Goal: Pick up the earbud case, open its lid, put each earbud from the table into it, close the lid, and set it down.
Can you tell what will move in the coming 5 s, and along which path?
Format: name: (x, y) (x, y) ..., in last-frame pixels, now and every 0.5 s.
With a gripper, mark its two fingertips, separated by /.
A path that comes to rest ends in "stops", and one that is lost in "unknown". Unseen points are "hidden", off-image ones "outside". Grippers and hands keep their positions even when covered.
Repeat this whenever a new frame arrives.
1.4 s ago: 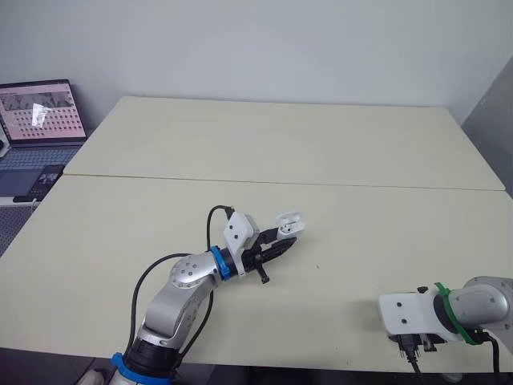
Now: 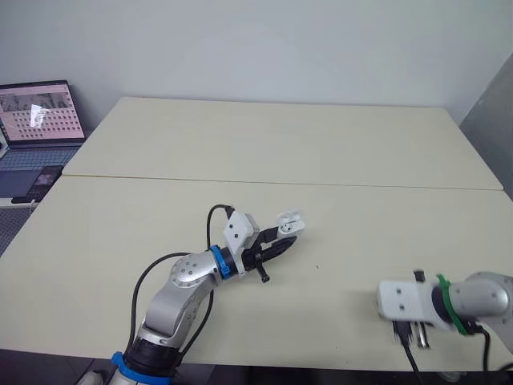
white earbud case: (290, 225) (292, 216) (297, 209) (297, 210) (297, 211) (297, 215) (298, 221) (298, 227) (296, 236) (292, 242) (292, 235)
white earbud: hidden (347, 179) (324, 168) (316, 182) (309, 196) (306, 207) (307, 217) (307, 227) hidden hidden hidden
white earbud: (285, 229) (288, 219) (293, 212) (292, 212) (292, 213) (292, 217) (291, 222) (291, 228) hidden hidden hidden
left gripper: (290, 228)/(297, 237) (293, 220)/(300, 228) (297, 213)/(305, 221) (297, 214)/(305, 222) (297, 215)/(305, 223) (298, 219)/(304, 228) (299, 225)/(303, 235) (300, 231)/(302, 243) (298, 235)/(300, 248) (294, 240)/(296, 252) (295, 233)/(297, 244)
right gripper: (386, 295)/(384, 302) (359, 212)/(354, 220) (324, 163)/(317, 170) (317, 176)/(310, 183) (310, 189)/(304, 197) (309, 198)/(305, 205) (312, 204)/(310, 210) (315, 210)/(316, 215) (309, 218)/(308, 222) (305, 223)/(304, 226) (320, 226)/(319, 229)

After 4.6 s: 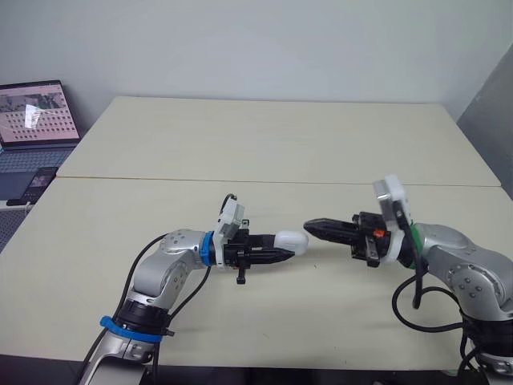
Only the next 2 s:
white earbud case: (291, 243) (292, 233) (310, 245) (322, 270) (322, 270)
left gripper: (293, 241)/(295, 253) (295, 232)/(297, 242) (293, 232)/(306, 246) (281, 226)/(300, 248) (253, 243)/(269, 274)
right gripper: (305, 224)/(304, 226) (323, 227)/(323, 229) (355, 241)/(354, 244) (362, 250)/(362, 253) (375, 258)/(366, 275)

